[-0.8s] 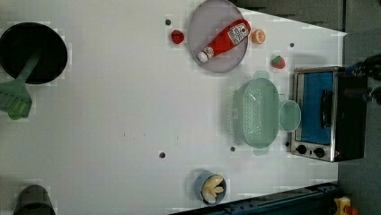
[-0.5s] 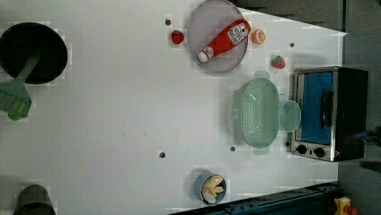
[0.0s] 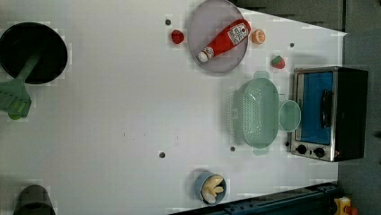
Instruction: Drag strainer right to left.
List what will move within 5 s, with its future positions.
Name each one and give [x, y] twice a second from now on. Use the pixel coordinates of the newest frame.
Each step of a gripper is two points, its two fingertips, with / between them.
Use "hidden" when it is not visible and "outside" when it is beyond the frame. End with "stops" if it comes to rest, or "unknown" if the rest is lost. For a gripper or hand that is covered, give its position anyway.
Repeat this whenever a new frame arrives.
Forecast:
green oval strainer: [257, 113] [257, 113] [257, 113] [256, 113] [249, 113] [238, 115] [219, 115] [201, 116] [184, 117] [167, 118] [154, 118]
black robot gripper: outside [273, 123]/[285, 148] [256, 107]/[262, 131] [243, 99]/[243, 124] [238, 103]/[239, 128] [225, 103]/[226, 130] [201, 103]/[202, 131] [180, 104]/[181, 133] [161, 104]/[162, 134] [142, 104]/[143, 134] [126, 104]/[127, 135]

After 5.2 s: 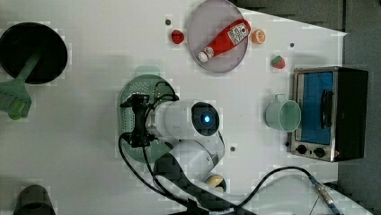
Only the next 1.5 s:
black robot gripper: [120, 106]/[121, 137] [131, 114]/[139, 145] outside outside

